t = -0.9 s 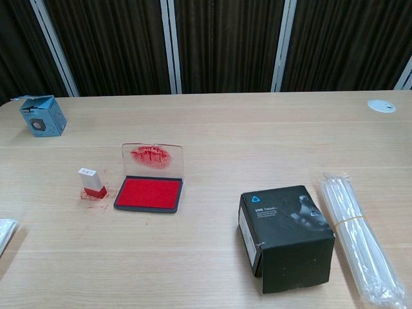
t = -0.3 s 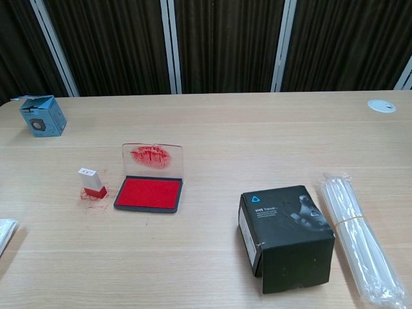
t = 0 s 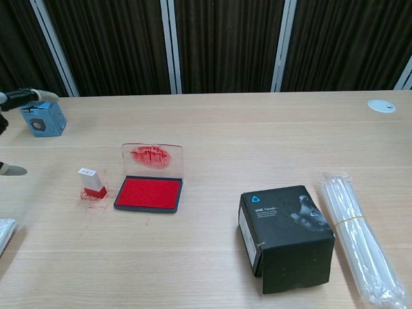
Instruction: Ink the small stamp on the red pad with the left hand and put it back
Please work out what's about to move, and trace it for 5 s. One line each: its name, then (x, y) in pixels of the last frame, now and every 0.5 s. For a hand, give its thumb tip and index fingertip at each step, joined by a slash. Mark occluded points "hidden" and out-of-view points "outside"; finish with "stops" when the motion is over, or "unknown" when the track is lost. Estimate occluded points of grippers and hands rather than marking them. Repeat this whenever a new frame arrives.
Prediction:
small white and red stamp: (93, 183) (93, 183) (93, 183) (93, 183) (93, 183) (96, 181) (104, 170) (125, 165) (136, 172) (139, 180) (141, 183)
left robot hand: (26, 171)/(58, 98) (65, 178)/(83, 148) (83, 181)/(97, 159) (87, 182)/(96, 165) (89, 181)/(95, 169) (93, 176)/(97, 168) (101, 166)/(103, 157) (124, 161)/(125, 152) (137, 166)/(138, 157) (142, 176)/(142, 167) (144, 181)/(145, 171)

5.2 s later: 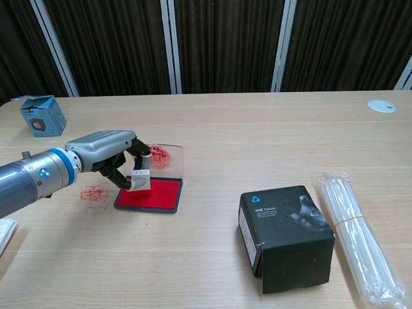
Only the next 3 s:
small white and red stamp: (141, 183) (137, 167) (98, 160) (83, 176) (89, 178) stops
left robot hand: (145, 182)/(145, 172) (140, 164)/(140, 153) (100, 154)/(100, 145) (86, 171)/(86, 162) (88, 174)/(89, 166) (88, 173)/(95, 160) (66, 148)/(79, 103)

